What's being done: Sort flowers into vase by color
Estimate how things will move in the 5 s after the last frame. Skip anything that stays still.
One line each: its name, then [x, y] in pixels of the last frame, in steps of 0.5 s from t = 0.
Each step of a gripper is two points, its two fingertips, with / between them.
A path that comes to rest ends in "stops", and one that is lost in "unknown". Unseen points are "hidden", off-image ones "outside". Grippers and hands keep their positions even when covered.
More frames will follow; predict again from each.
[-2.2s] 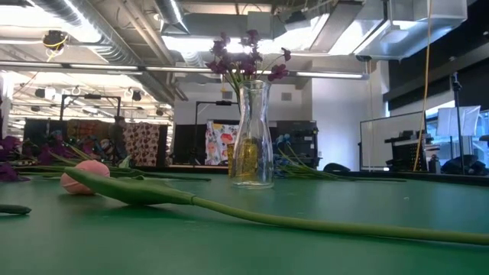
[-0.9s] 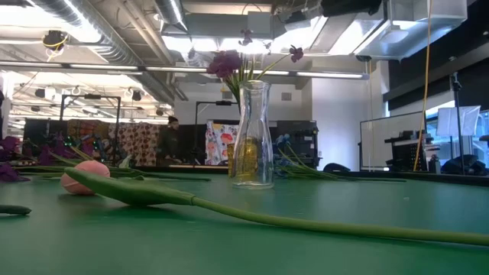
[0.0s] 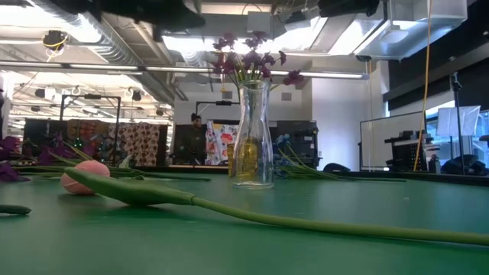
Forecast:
dark blue tulip: [200, 17] [218, 47] [224, 61] [225, 77] [222, 89] [221, 90] [219, 91] stops
robot's left gripper: [205, 22]/[205, 22] [230, 56]/[231, 56] [237, 69]/[237, 69] [237, 82]/[238, 81] [228, 103]/[232, 101] [224, 102]/[232, 98] [213, 99]/[221, 96] [196, 84]/[206, 80] [188, 69]/[197, 63] [185, 77]/[192, 69] [193, 79]/[200, 70]
robot's right gripper: [318, 7]/[321, 16] [318, 6]/[320, 16] [318, 9]/[320, 18] [318, 20]/[320, 28] [318, 20]/[320, 28] [318, 20]/[320, 28] [318, 20]/[320, 28] [318, 21]/[320, 29] [321, 26]/[323, 33] [314, 10]/[316, 20] [314, 9]/[315, 18]

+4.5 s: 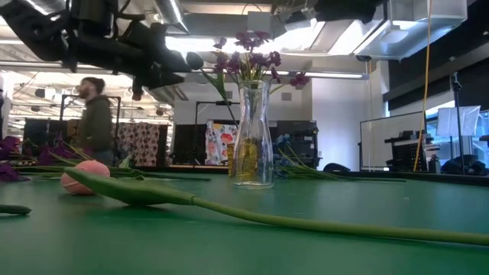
purple flower bunch: [254, 81] [254, 81] [254, 81] [254, 81] [259, 82] [264, 84] [269, 86] [258, 82] [258, 82] [279, 88] [288, 89]
yellow glass vase: [242, 157] [242, 157] [242, 157] [242, 157] [246, 157] [249, 157] [253, 157] [251, 157] [251, 157] [257, 157] [266, 157]
dark blue tulip: [219, 93] [219, 93] [219, 93] [219, 93] [224, 92] [230, 91] [235, 90] [236, 86] [236, 86] [245, 88] [246, 90]
robot's left gripper: [185, 77]/[192, 69] [193, 79]/[200, 70] [203, 73]/[210, 64] [206, 72]/[209, 69] [223, 56]/[223, 56] [226, 69]/[226, 69] [227, 61]/[227, 61] [233, 49]/[233, 49] [233, 51]/[234, 51] [238, 68]/[239, 68] [238, 68]/[238, 67]

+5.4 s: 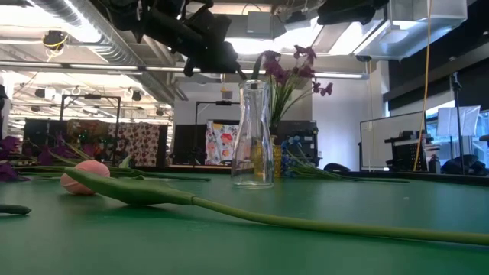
blue flower bunch: [319, 166] [319, 166] [319, 166] [319, 166] [319, 166] [319, 166] [319, 166] [320, 165] [322, 159] [324, 153] [333, 119]
robot's left gripper: [236, 69]/[239, 67] [221, 61]/[228, 56] [198, 50]/[205, 44] [194, 28]/[198, 22] [193, 42]/[195, 36] stops
robot's right gripper: [317, 15]/[318, 24] [319, 18]/[319, 26] [339, 33]/[339, 39] [362, 78]/[365, 79] [357, 123]/[362, 124] [347, 144]/[354, 145] [338, 171]/[346, 171] [340, 181]/[347, 180] [344, 181]/[345, 181] [344, 164]/[344, 164] [357, 144]/[357, 144]

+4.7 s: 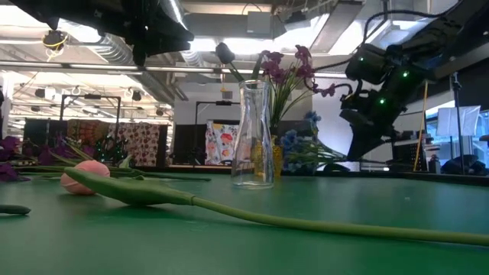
blue flower bunch: [325, 151] [339, 98] [353, 44] hidden hidden hidden [325, 3] [312, 4] [307, 5] [306, 5] [303, 2]
robot's left gripper: [191, 45]/[193, 38] [191, 45]/[193, 38] [191, 45]/[193, 38] [192, 41]/[194, 33] [193, 30]/[194, 21] [192, 13]/[192, 3] [201, 4]/outside outside outside outside outside
robot's right gripper: [348, 159]/[348, 159] [361, 126]/[361, 126] [365, 68]/[366, 69] [365, 13]/[365, 14] outside outside outside outside outside outside outside

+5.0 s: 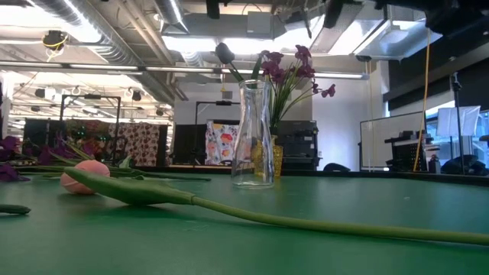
blue flower bunch: [303, 2] [292, 3] [290, 4] [286, 6] [280, 6] [270, 6] [253, 6] [251, 8] [256, 13] [263, 19] [265, 23]
robot's left gripper: outside outside outside outside outside outside outside outside outside [267, 16]/[267, 16] [264, 29]/[264, 29]
robot's right gripper: outside outside outside outside outside/[273, 2] outside outside/[314, 5] outside/[319, 4] outside/[336, 13] outside outside/[380, 6]

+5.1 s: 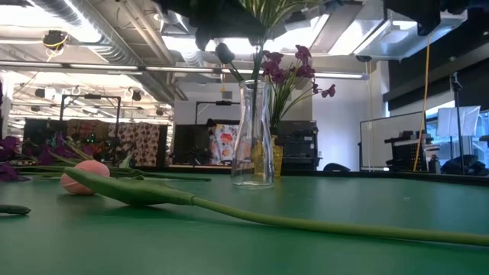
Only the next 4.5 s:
blue flower bunch: [265, 24] [264, 36] [261, 46] [270, 73] [273, 74] [275, 74] stops
robot's left gripper: [264, 31]/[264, 31] [258, 45]/[258, 45] [257, 51]/[260, 46] [257, 49]/[262, 38] [253, 58]/[258, 48] [238, 54]/[242, 43] [221, 47]/[224, 35] [195, 41]/[196, 28] [186, 45]/[187, 36] [168, 79]/[171, 73]
robot's right gripper: outside/[385, 4] [402, 4]/[390, 23] stops

